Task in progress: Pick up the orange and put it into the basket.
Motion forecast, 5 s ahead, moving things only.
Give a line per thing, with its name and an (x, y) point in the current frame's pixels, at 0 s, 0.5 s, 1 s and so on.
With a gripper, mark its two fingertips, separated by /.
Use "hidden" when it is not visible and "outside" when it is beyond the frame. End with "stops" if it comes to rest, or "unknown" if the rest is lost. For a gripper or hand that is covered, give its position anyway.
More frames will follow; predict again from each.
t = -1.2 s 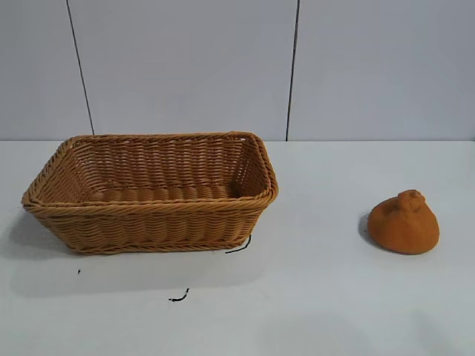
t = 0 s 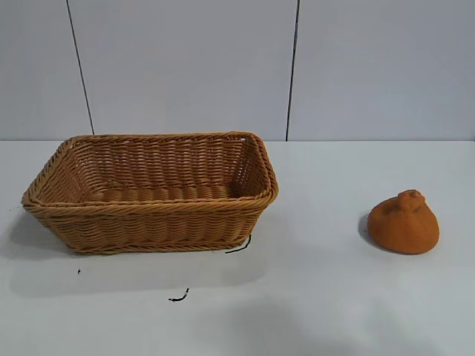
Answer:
orange with a knobby top: (403, 223) (403, 223) (403, 223) (405, 161) (407, 100) (384, 56) (267, 66) (190, 107) (178, 150) (167, 192) (167, 192)
black robot gripper: outside outside (382, 179)/(447, 182) (389, 135)/(437, 134) (395, 90)/(427, 87) (374, 52)/(399, 50) (258, 64)/(282, 62) (201, 79)/(234, 77) (220, 77)/(268, 76) (243, 74)/(307, 75) (362, 82)/(428, 82)

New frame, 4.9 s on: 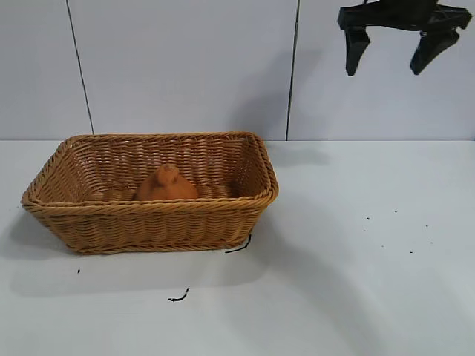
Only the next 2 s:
black robot gripper: (350, 75)/(416, 74) (397, 106)/(468, 105) outside outside outside

